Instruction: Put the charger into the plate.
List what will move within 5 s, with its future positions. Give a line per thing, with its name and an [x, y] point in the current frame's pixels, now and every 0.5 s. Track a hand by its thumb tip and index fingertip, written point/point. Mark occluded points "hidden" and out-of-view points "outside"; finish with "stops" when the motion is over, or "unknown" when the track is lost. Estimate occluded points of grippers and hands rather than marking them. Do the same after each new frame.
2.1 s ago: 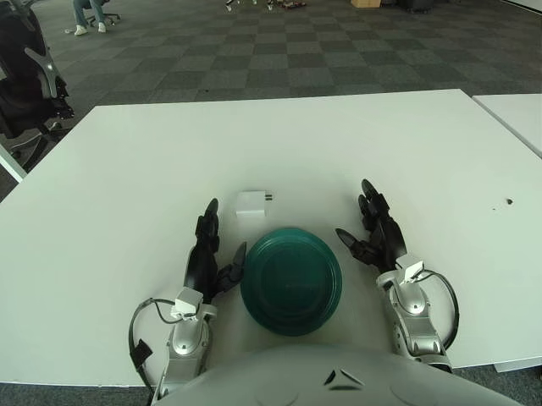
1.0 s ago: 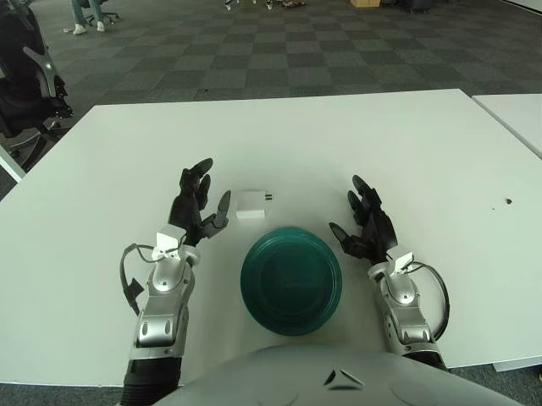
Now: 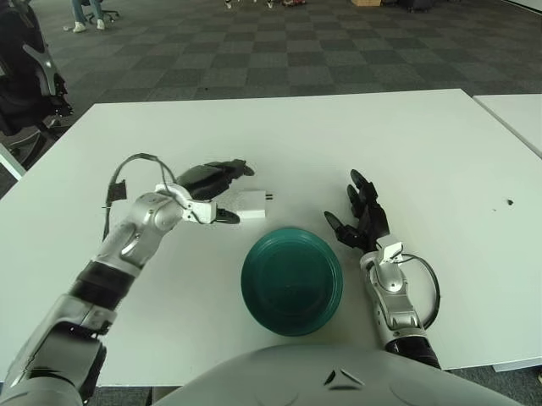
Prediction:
white charger: [252, 204] [252, 204] [254, 204] [257, 204] [260, 203] [263, 197] [263, 191] [261, 194] [261, 188] [266, 176] [291, 200]
left robot hand: [239, 221]/[253, 173] [238, 229]/[261, 184] [242, 230]/[266, 188] [249, 227]/[270, 186] [256, 222]/[273, 184] [264, 213]/[273, 182] [258, 207]/[274, 179] [256, 209]/[275, 183] [256, 206]/[277, 178] [263, 198]/[285, 165] [281, 222]/[314, 191]
right robot hand: [324, 212]/[352, 170] [323, 210]/[350, 169] [322, 210]/[349, 169] [321, 210]/[348, 169] [320, 210]/[346, 169] [319, 211]/[343, 169] [319, 209]/[342, 169] [322, 205]/[343, 169] [323, 201]/[342, 167] [324, 197]/[343, 164] [326, 195]/[344, 162]

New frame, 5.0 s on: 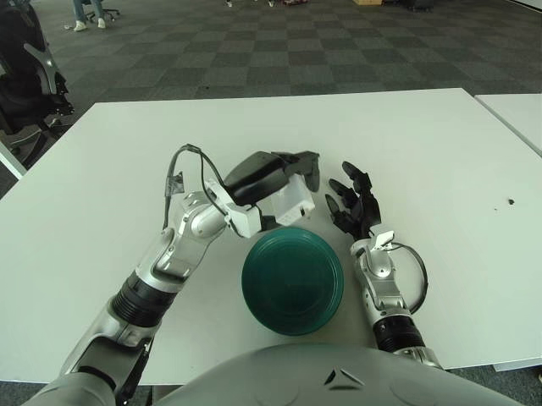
white charger: [291, 200] [297, 239] [290, 250] [282, 260] [286, 268] [290, 276] [283, 265] stops
green plate: [291, 282] [291, 282] [292, 282] [293, 283] [292, 280] [291, 277] [285, 269] stops
left robot hand: [281, 222]/[314, 191] [280, 250]/[323, 233] [276, 261]/[314, 247] [271, 273]/[305, 260] [274, 281]/[313, 258] [278, 289]/[322, 257] [275, 298]/[325, 256] [276, 287]/[330, 242] [289, 275]/[332, 208] [287, 239]/[304, 161] [241, 206]/[227, 163]
right robot hand: [326, 195]/[344, 162] [329, 189]/[346, 160] [331, 187]/[347, 160] [333, 186]/[349, 160] [334, 187]/[347, 162] [335, 188]/[346, 164] [334, 189]/[345, 164] [338, 188]/[347, 163] [342, 185]/[347, 162] [338, 181]/[347, 159] [336, 184]/[347, 158]

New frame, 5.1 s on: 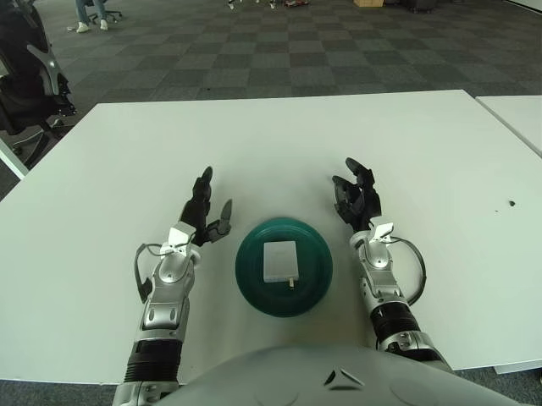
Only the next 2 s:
left robot hand: [230, 200]/[210, 167] [219, 211]/[201, 179] [215, 219]/[199, 188] [222, 225]/[209, 189] [230, 230]/[218, 191]
right robot hand: [335, 184]/[346, 158] [336, 193]/[340, 165] [339, 199]/[338, 169] [343, 202]/[344, 170] [348, 205]/[349, 170]

